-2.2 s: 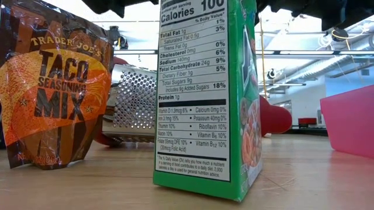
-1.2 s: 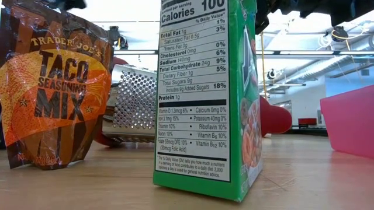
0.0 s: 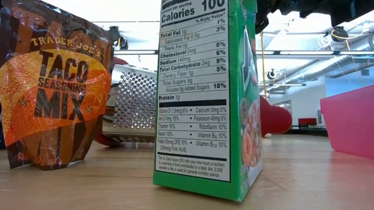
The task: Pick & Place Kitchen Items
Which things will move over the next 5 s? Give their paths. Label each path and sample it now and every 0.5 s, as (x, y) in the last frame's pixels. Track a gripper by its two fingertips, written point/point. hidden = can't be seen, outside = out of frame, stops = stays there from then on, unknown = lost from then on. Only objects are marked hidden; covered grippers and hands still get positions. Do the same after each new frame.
robot's left gripper: (0, 77)/(1, 71) (26, 74)/(28, 62) (70, 51)/(74, 40) (101, 45)/(107, 37) (123, 40)/(129, 33) (128, 41)/(134, 34) (131, 39)/(138, 32) (141, 28)/(147, 20) (160, 24)/(165, 14) outside outside
robot's right gripper: outside (235, 6)/(229, 21) (233, 74)/(237, 81) (253, 102)/(260, 106) (262, 119)/(271, 121) (265, 135)/(274, 134) (271, 134)/(273, 134) (262, 108)/(264, 109) (231, 38)/(231, 41) outside outside

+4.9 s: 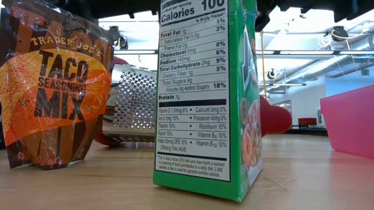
robot's left gripper: outside outside outside outside outside outside (115, 30)/(115, 27) (27, 61)/(28, 59) outside (1, 83)/(4, 81) (21, 82)/(29, 73)
robot's right gripper: outside outside outside outside outside outside/(238, 6) (243, 15)/(239, 25) stops

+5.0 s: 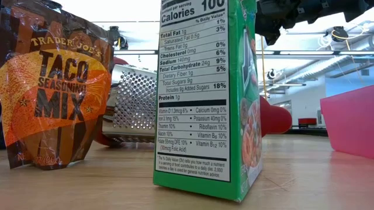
robot's left gripper: (21, 82)/(29, 73) (96, 43)/(101, 28) (122, 41)/(130, 32) (130, 42)/(139, 34) (131, 43)/(141, 35) (131, 43)/(141, 35) (132, 42)/(141, 34) (147, 21)/(154, 9) outside outside outside
robot's right gripper: (242, 15)/(239, 25) (239, 61)/(243, 67) (243, 95)/(249, 97) (244, 115)/(251, 116) (242, 127)/(249, 128) (247, 134)/(251, 134) (240, 109)/(243, 110) (230, 38)/(231, 44) (234, 1)/(232, 9) outside/(232, 6) (229, 14)/(227, 21)

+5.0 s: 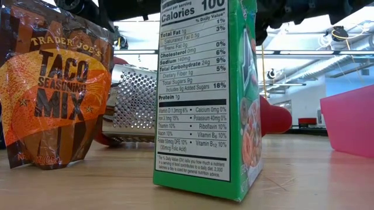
robot's left gripper: outside outside outside outside (46, 41)/(45, 28) outside outside outside (15, 71)/(6, 51) (46, 42)/outside (58, 26)/outside
robot's right gripper: (229, 14)/(227, 21) (229, 13)/(227, 21) (232, 23)/(229, 33) stops

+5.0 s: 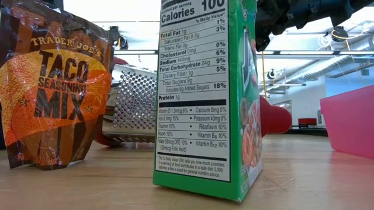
robot's left gripper: (58, 26)/outside (72, 48)/(65, 3) (65, 63)/(62, 44) (50, 37)/(50, 37) outside outside outside outside outside outside outside

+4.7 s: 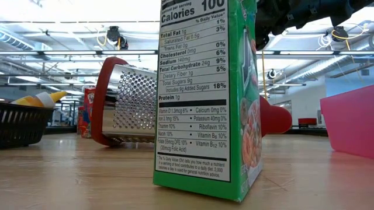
red candy bag: (98, 113) (98, 113) (98, 113) (98, 113) (98, 113) (98, 113) (98, 113) (95, 107) (99, 92) (135, 50) (155, 46)
robot's left gripper: outside (33, 26)/(32, 16) (77, 47)/(73, 45) (98, 56)/(95, 57) (112, 70)/(107, 69) (112, 82)/(105, 80) (113, 92)/(105, 91) (111, 95)/(106, 94) (102, 77)/(102, 77) (139, 26)/(139, 25) (159, 29)/(159, 29)
robot's right gripper: (231, 23)/(229, 31) (231, 23)/(229, 32) (231, 23)/(229, 32) (232, 23)/(229, 31) (232, 23)/(229, 31) (232, 26)/(230, 34) (233, 27)/(230, 35) (233, 28)/(230, 35) (227, 26)/(225, 33) (208, 25)/(208, 32) (184, 26)/(185, 34)

